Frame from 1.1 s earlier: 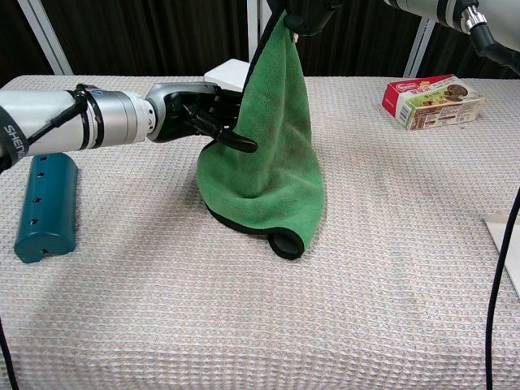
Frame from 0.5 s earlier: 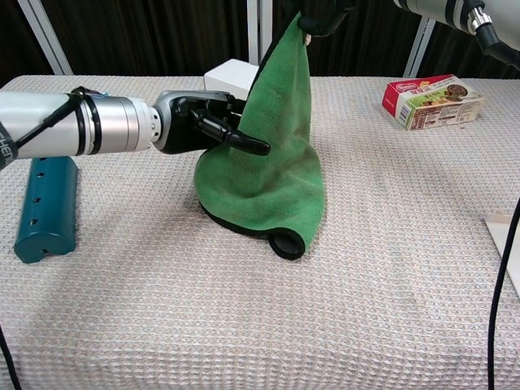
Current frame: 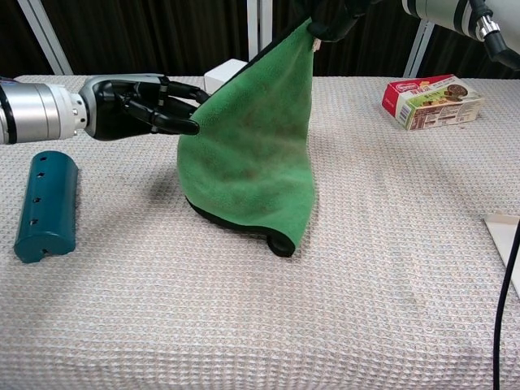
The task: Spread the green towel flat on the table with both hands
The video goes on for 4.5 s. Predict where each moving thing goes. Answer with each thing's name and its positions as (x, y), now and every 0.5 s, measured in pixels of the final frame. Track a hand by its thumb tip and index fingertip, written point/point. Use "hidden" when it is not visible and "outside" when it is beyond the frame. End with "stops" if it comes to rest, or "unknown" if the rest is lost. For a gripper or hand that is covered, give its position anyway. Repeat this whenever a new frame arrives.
green and gray towel: (254, 147) (235, 137) (220, 114) (202, 59) (192, 55) (199, 108) (207, 149) (213, 166) (215, 171) (215, 171)
left robot hand: (197, 128)/(206, 115) (188, 108)/(189, 101) (165, 69)/(165, 61) outside (121, 46)/(111, 34) (121, 109)/(112, 96) (124, 191)/(127, 170) (118, 218)/(148, 172) (103, 217)/(148, 150) outside
right robot hand: (310, 29)/(306, 18) (304, 32)/(298, 21) (303, 32)/(297, 20) outside (300, 25)/(296, 15) (308, 80)/(302, 72) (320, 149)/(311, 142) (340, 184)/(301, 154) (362, 206)/(279, 141) outside

